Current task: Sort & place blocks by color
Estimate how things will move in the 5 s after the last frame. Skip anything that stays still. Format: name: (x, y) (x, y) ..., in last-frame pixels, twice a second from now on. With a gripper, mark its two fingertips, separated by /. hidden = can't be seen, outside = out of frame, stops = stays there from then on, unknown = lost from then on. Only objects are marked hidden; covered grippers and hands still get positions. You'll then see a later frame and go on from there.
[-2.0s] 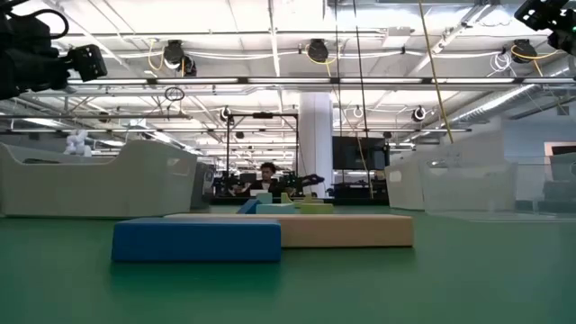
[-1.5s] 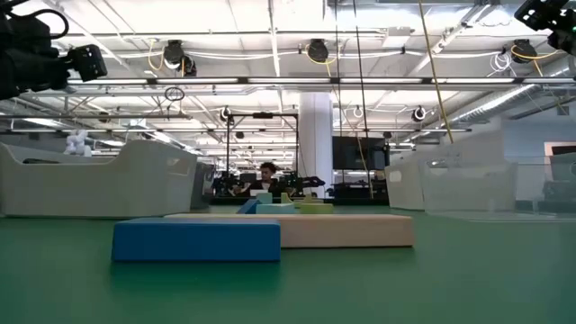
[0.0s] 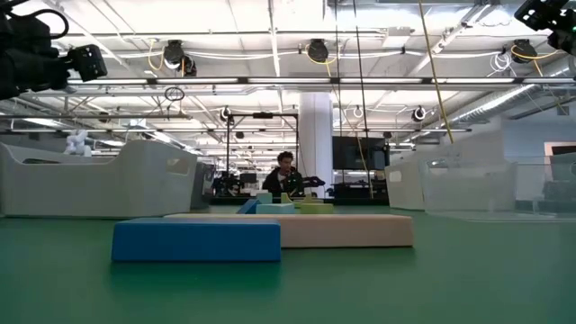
robot's left gripper: (70, 73)/(96, 68) (70, 73)/(96, 68) (70, 73)/(96, 68) (117, 70)/(130, 57) (134, 66)/(136, 43) (135, 68)/(135, 42) (138, 81)/(140, 55) (149, 86)/(153, 62) (196, 78)/(203, 55) (245, 90)/(256, 72) (274, 127)/(285, 121)

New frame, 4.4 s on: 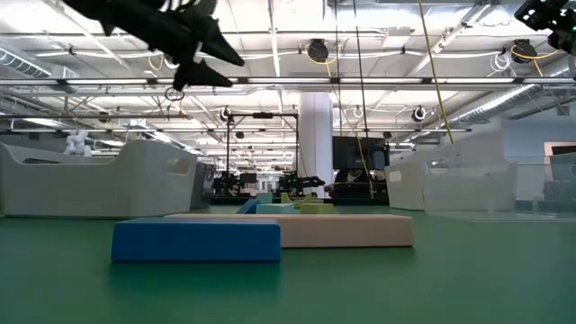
light blue cube block: (265, 200) (265, 200) (265, 200) (265, 200) (265, 200) (263, 187) (240, 128) (187, 102) hidden hidden hidden
robot's left gripper: (236, 86)/(247, 66) (273, 117)/(283, 109) (271, 156)/(281, 154) (264, 182)/(271, 186) (264, 199)/(270, 205) (266, 185)/(270, 186) (255, 88)/(262, 85) (184, 106)/(195, 105) (165, 152)/(178, 151) (171, 159)/(188, 154) (201, 114)/(222, 87)

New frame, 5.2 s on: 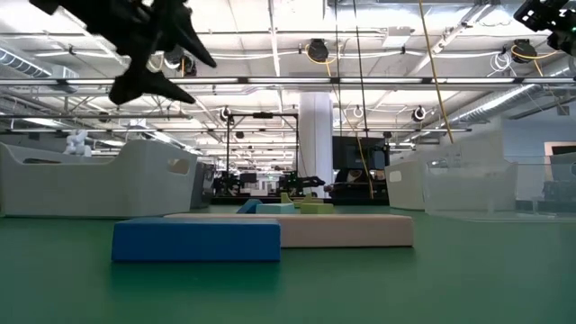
robot's left gripper: (195, 100)/(215, 65) (72, 48)/outside outside outside outside outside outside outside outside (243, 6)/outside (155, 111)/(169, 107)

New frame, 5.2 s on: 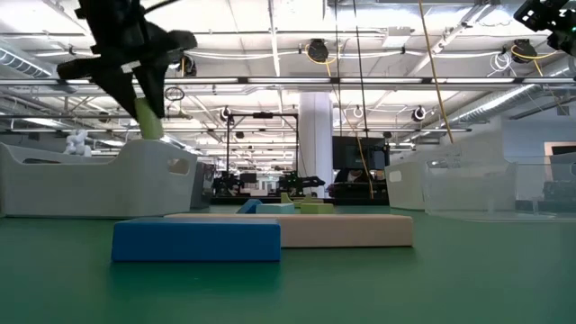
small dark blue block: hidden hidden hidden hidden hidden hidden hidden hidden hidden (260, 11) (287, 2)
robot's left gripper: (143, 124)/(160, 120) (126, 152)/(145, 149) (155, 108)/(169, 90) (100, 45)/outside outside outside outside outside outside (268, 20)/(271, 14) (295, 9)/(299, 0)
robot's right gripper: (539, 9)/(561, 20) (539, 9)/(561, 20) (539, 9)/(561, 20) (539, 9)/(561, 20) (539, 10)/(561, 20) (539, 9)/(561, 20) (539, 9)/(561, 20) (539, 9)/(561, 20) (539, 9)/(561, 20) (540, 8)/(562, 19) outside/(497, 18)

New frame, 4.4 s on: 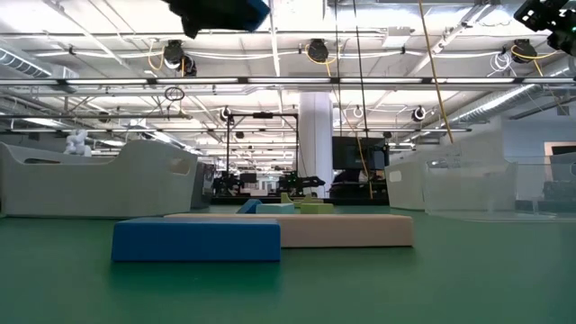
small dark blue block: (254, 13) (287, 3) (288, 1) hidden hidden hidden hidden hidden hidden hidden hidden
robot's left gripper: (259, 23)/(261, 17) (294, 7)/outside outside outside outside outside outside outside outside outside outside
robot's right gripper: (539, 9)/(561, 20) outside/(511, 18) outside/(482, 16) outside outside outside outside outside/(411, 7) outside outside outside

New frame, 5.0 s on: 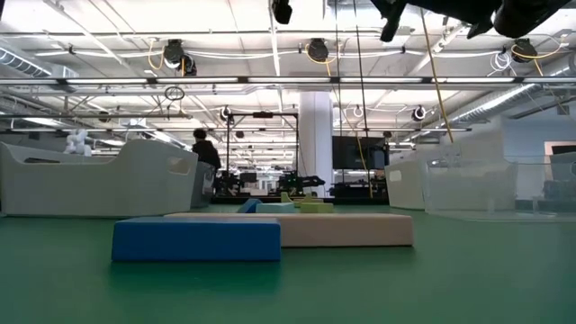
small dark blue block: hidden hidden hidden hidden hidden hidden hidden hidden (342, 7) (333, 17) (323, 72)
robot's left gripper: outside outside outside outside outside outside outside outside (343, 15)/(349, 9) (341, 30)/(347, 26) (340, 35)/(350, 29)
robot's right gripper: outside outside outside outside outside outside outside outside/(328, 11) outside/(327, 20) (328, 8)/(327, 45) (327, 15)/(327, 46)

